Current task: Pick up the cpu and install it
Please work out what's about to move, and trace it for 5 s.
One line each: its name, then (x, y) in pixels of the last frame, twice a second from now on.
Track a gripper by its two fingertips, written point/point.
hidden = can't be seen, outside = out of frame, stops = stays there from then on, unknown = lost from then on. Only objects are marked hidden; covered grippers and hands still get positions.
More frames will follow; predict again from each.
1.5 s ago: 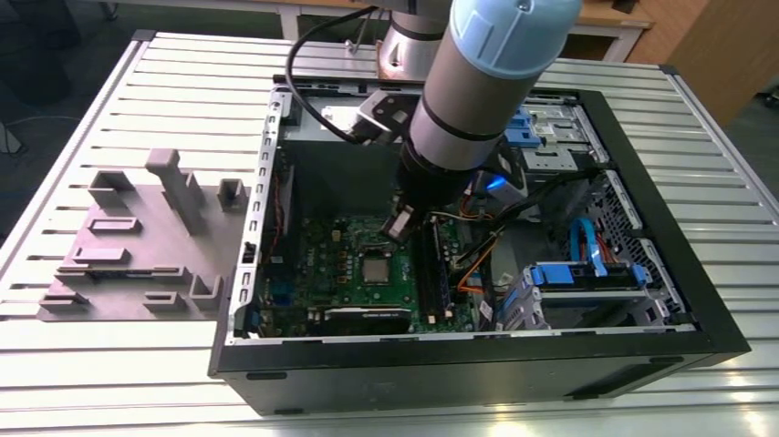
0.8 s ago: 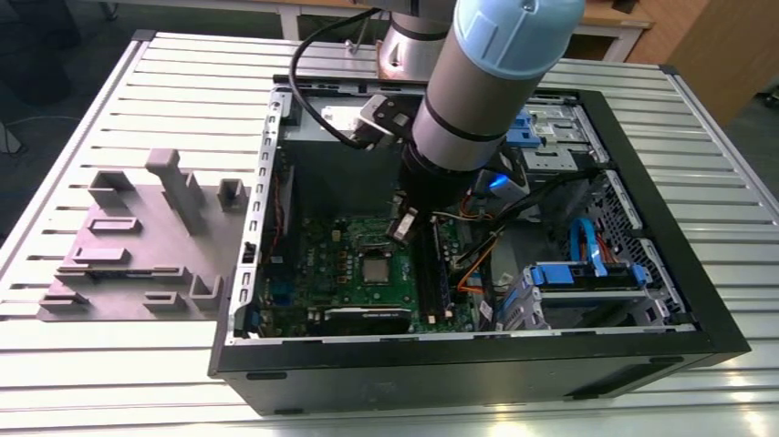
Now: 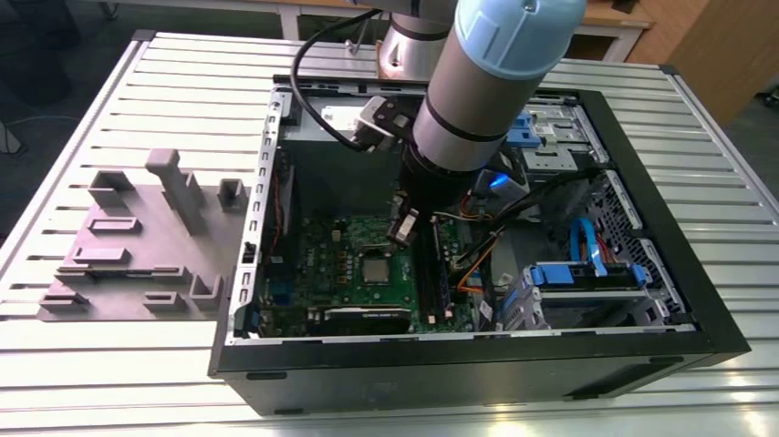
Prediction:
metal CPU socket load plate: (376, 252) (376, 259) (376, 266) stops
gripper: (407, 244)/(407, 244) (407, 244)/(407, 244) (407, 244)/(407, 244) (407, 244)/(407, 244) (406, 244)/(406, 244) (406, 244)/(406, 244) (403, 245)/(403, 245) (401, 251)/(400, 251) (398, 259)/(398, 259) (394, 259)/(394, 259) (390, 259)/(390, 260)

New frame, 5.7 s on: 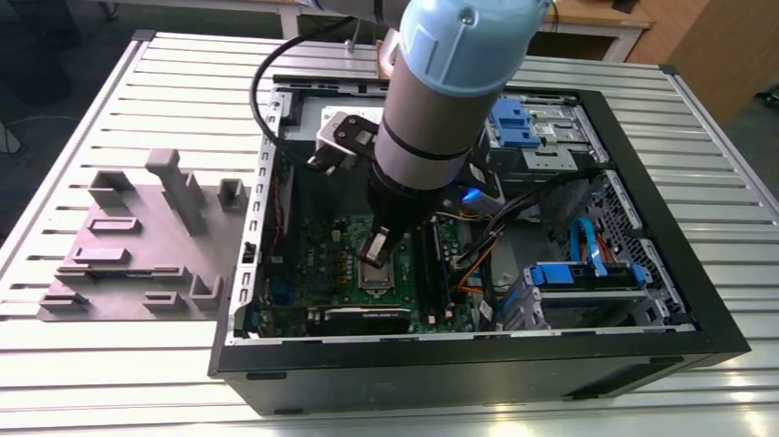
gripper: (385, 258)/(385, 259) (386, 254)/(386, 254) (386, 254)/(386, 254) (386, 254)/(386, 254) (386, 252)/(386, 253) (387, 250)/(386, 250) (387, 245)/(387, 246) (388, 240)/(387, 240) (388, 237)/(388, 238) (388, 235)/(388, 235) (387, 229)/(387, 229)

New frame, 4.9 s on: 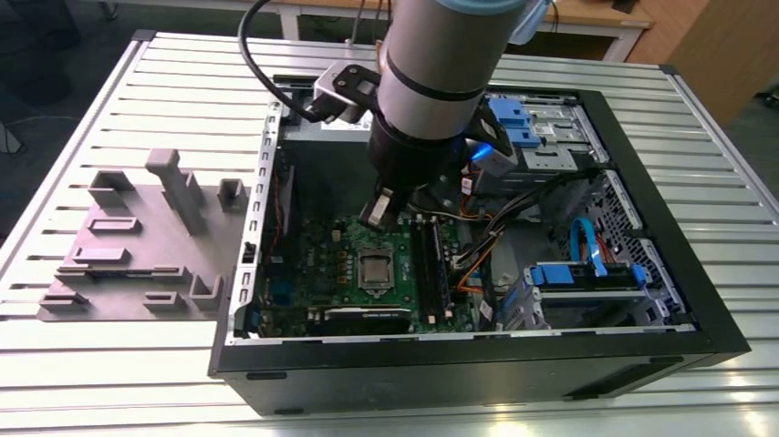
gripper: (387, 230)/(387, 230) (387, 224)/(387, 224) (387, 219)/(387, 219) (390, 216)/(390, 216) (396, 214)/(396, 214) (400, 211)/(400, 211) stops

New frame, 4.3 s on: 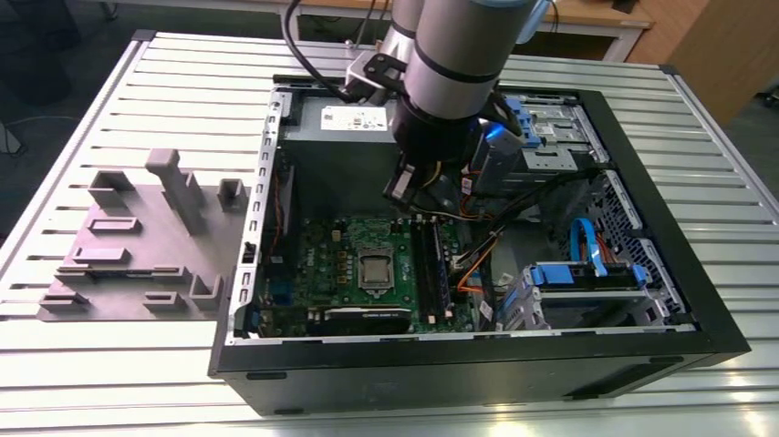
gripper: (405, 208)/(405, 208) (404, 209)/(404, 209) (404, 209)/(404, 209) (404, 210)/(404, 210) (404, 211)/(404, 211) (404, 212)/(404, 213) (404, 215)/(404, 215) (404, 219)/(404, 219) (404, 223)/(404, 223) (405, 227)/(405, 227) (405, 231)/(405, 231)

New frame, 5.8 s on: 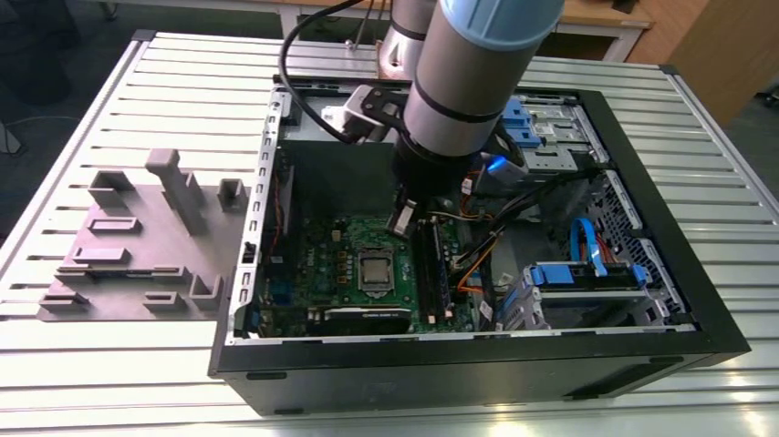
gripper: (405, 238)/(405, 238) (404, 239)/(404, 239) (403, 243)/(403, 243) (403, 248)/(403, 248) (403, 248)/(403, 248) (403, 249)/(403, 249) (403, 251)/(403, 251) (401, 254)/(401, 254) stops

